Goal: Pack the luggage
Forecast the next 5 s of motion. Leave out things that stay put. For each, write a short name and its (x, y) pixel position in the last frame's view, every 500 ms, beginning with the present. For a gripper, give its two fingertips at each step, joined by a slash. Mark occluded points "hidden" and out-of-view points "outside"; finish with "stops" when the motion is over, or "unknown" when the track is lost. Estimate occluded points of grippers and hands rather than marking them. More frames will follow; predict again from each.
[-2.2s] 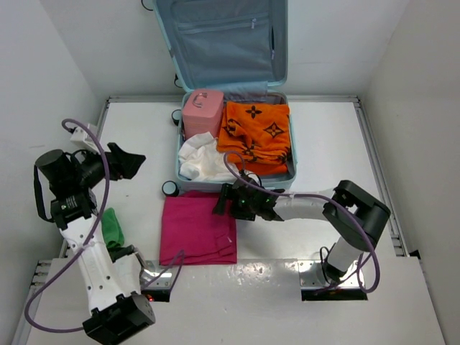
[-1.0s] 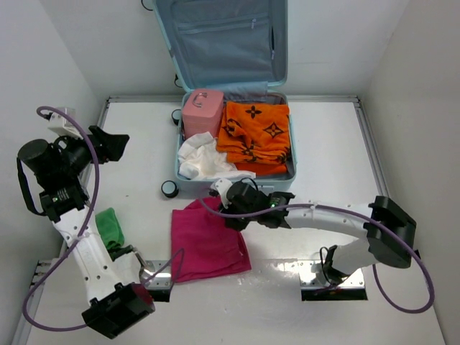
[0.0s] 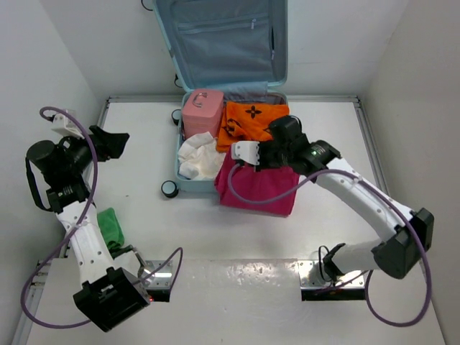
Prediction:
magenta folded garment: (257, 182) (246, 166) (243, 147) (242, 144) stops
green cloth: (100, 234) (100, 234) (100, 234) (100, 234) (100, 234) (100, 234) (100, 234) (101, 232) (140, 179) (180, 156) (203, 151)
robot's left gripper: (108, 134)/(128, 134) (109, 136)/(127, 134) (109, 137)/(127, 134) (120, 137)/(140, 138) (122, 165)/(135, 174) (96, 196)/(104, 211) (112, 216)/(118, 233) (117, 217)/(118, 221) (146, 155)/(147, 161) (215, 140)/(216, 145) (215, 132)/(219, 134)
robot's right gripper: (257, 156)/(257, 153) (240, 133)/(240, 129) (243, 113)/(243, 110) (242, 119)/(239, 99) (243, 105)/(253, 78) (252, 153)/(261, 128) (251, 154)/(260, 130) (250, 166)/(256, 141) (262, 170)/(272, 146) (272, 168)/(285, 147) (277, 166)/(290, 146)

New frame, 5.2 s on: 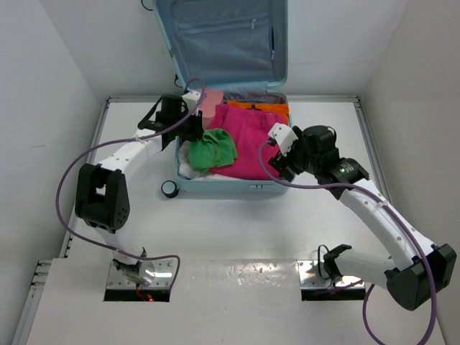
magenta folded garment: (242, 142) (244, 144) (245, 144) (245, 144) (245, 144) (246, 146) (248, 150) stops
green cloth: (212, 149) (208, 154) (209, 153) (208, 152) (208, 152) (208, 154) (211, 161) (211, 164) stops
light blue wheeled suitcase: (230, 98) (230, 98) (230, 98) (230, 98) (230, 98) (229, 98) (232, 108) (238, 134) stops
robot's left gripper: (200, 133)/(204, 134) (194, 139)/(205, 144) (187, 90)/(212, 100) (144, 52)/(156, 50) (163, 58)/(173, 55) (174, 54)/(174, 54) (166, 83)/(172, 85) (142, 133)/(159, 156) (148, 159)/(159, 177) (135, 150)/(145, 159) (156, 118)/(166, 122)
robot's right gripper: (278, 165)/(292, 146) (279, 166)/(293, 146) (280, 155)/(297, 137) (302, 117)/(331, 108) (320, 107)/(343, 107) (318, 110)/(340, 110) (318, 118)/(341, 117) (336, 126)/(360, 128) (331, 131)/(350, 133) (319, 126)/(337, 126) (296, 120)/(314, 120)

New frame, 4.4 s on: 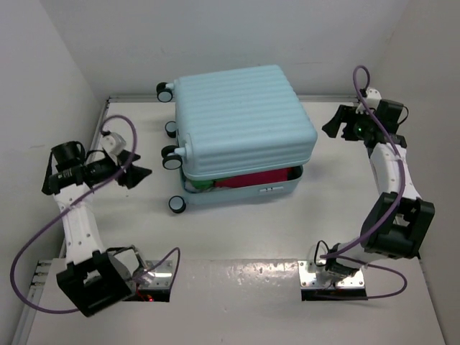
light blue wheeled suitcase: (238, 135) (238, 135) (229, 136) (229, 137) (232, 136) (236, 136) (234, 137) (237, 133) (236, 128) (229, 127) (222, 125)
robot's left gripper: (142, 158)/(152, 171) (146, 115)/(156, 120) (162, 128)/(171, 135) (161, 136)/(171, 145) (157, 138)/(166, 142) (166, 150)/(177, 157) (161, 150)/(169, 149) (184, 133)/(188, 129) (166, 101)/(173, 92) (112, 124)/(123, 113) (146, 172)/(155, 162)
robot's right gripper: (324, 127)/(342, 129) (301, 115)/(319, 115) (285, 130)/(303, 123) (301, 126)/(320, 122) (306, 139)/(322, 140) (305, 148)/(320, 150) (298, 154)/(313, 156) (299, 163)/(307, 167) (280, 173)/(283, 178) (262, 187)/(266, 191) (320, 104)/(328, 108)

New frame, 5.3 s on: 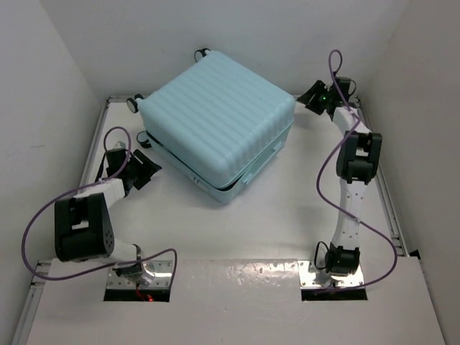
light blue wheeled suitcase: (217, 124) (225, 123) (231, 121) (231, 121) (231, 121) (231, 121) (231, 121) (232, 120) (234, 119) stops
robot's left gripper: (151, 177)/(161, 167) (163, 139)/(172, 130) (169, 126)/(177, 117) (162, 142)/(172, 145) (201, 181)/(200, 193) (212, 178)/(212, 189) (219, 176)/(219, 183) (221, 178)/(221, 182) (225, 175)/(225, 180) stops
robot's right gripper: (298, 100)/(306, 106) (278, 130)/(283, 136) (295, 143)/(301, 149) (306, 153)/(313, 151) (304, 159)/(309, 154) (302, 162)/(305, 158) (299, 159)/(300, 154) (292, 163)/(293, 155) (291, 158)/(292, 149) (290, 151)/(290, 146) (291, 152)/(291, 152)

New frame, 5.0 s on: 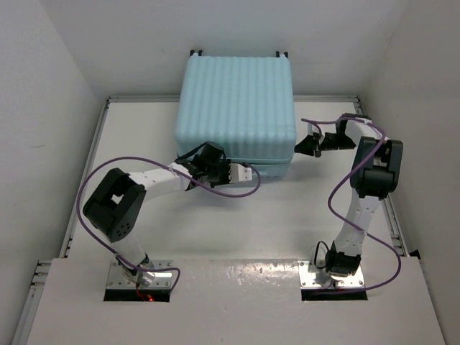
light blue wheeled suitcase: (236, 117) (238, 115) (238, 115) (238, 115) (237, 115) (236, 116) (234, 117) (233, 117) (234, 120) (226, 121) (201, 126)
robot's left gripper: (227, 176)/(227, 177) (230, 174)/(231, 175) (229, 173)/(230, 174) (225, 172)/(225, 173) (224, 172)/(224, 173) (224, 172)/(224, 173) (223, 173)/(224, 174) (225, 175)/(226, 177) (229, 180)/(230, 181) (224, 177)/(224, 178) (180, 178)/(184, 192)
robot's right gripper: (291, 152)/(291, 151) (291, 173)/(291, 172) (308, 154)/(309, 144) (293, 152)/(294, 141) (289, 148)/(289, 139) (288, 147)/(288, 146) (287, 167)/(287, 166) (264, 171)/(264, 170) (236, 172)/(236, 172) (233, 180)/(240, 169) (276, 159)/(287, 149)

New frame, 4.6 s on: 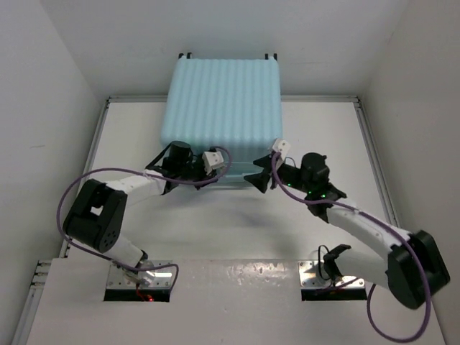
light blue wheeled suitcase: (223, 121) (194, 127) (194, 127) (196, 127) (210, 125) (218, 128) (210, 127) (210, 127) (210, 127) (214, 127) (220, 129)
robot's left gripper: (216, 177)/(216, 179) (176, 171)/(183, 195) (130, 77)/(145, 83) (137, 116)/(146, 117) (172, 88)/(181, 92) (135, 59)/(159, 55) (117, 154)/(135, 139) (141, 170)/(151, 161) (154, 169)/(161, 163) (158, 161)/(158, 161) (158, 157)/(159, 157)
robot's right gripper: (244, 176)/(252, 162) (284, 146)/(295, 141) (284, 125)/(291, 126) (255, 138)/(256, 137) (259, 170)/(259, 169) (226, 198)/(226, 197) (200, 189)/(203, 182) (284, 141)/(293, 137) (310, 148)/(318, 147) (306, 111)/(312, 113) (270, 136)/(272, 137)

